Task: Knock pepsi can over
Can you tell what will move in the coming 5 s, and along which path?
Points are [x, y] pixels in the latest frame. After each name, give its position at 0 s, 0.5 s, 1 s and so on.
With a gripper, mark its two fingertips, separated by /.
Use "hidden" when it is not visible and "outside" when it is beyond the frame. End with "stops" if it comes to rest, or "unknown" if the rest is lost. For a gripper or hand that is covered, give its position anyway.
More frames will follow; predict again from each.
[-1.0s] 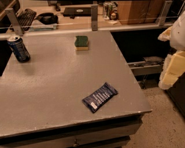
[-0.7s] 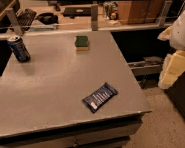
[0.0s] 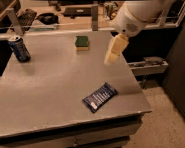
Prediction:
blue Pepsi can: [19, 49] [19, 49] [19, 49] [19, 49] [19, 49] [19, 49] [19, 49] [20, 49] [21, 47] [34, 44] [51, 44]
robot gripper with yellow fingers: [108, 63]/[111, 25] [87, 58]/[93, 24] [66, 53]/[75, 23] [57, 52]/[68, 23] [42, 49]/[55, 24] [29, 48]/[43, 26] [20, 51]/[32, 32] [14, 52]/[23, 37] [14, 50]/[20, 41] [29, 48]/[33, 39] [48, 49]/[51, 39]

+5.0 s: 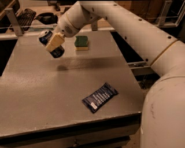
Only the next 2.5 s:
blue Pepsi can: [51, 44] [55, 52] [58, 61] [58, 62] [54, 68] [54, 67]
robot gripper with yellow fingers: [48, 49]/[51, 39] [52, 58]/[55, 48] [57, 67]/[59, 56] [56, 69]/[58, 57] [56, 75]/[59, 52] [60, 75]/[65, 48]

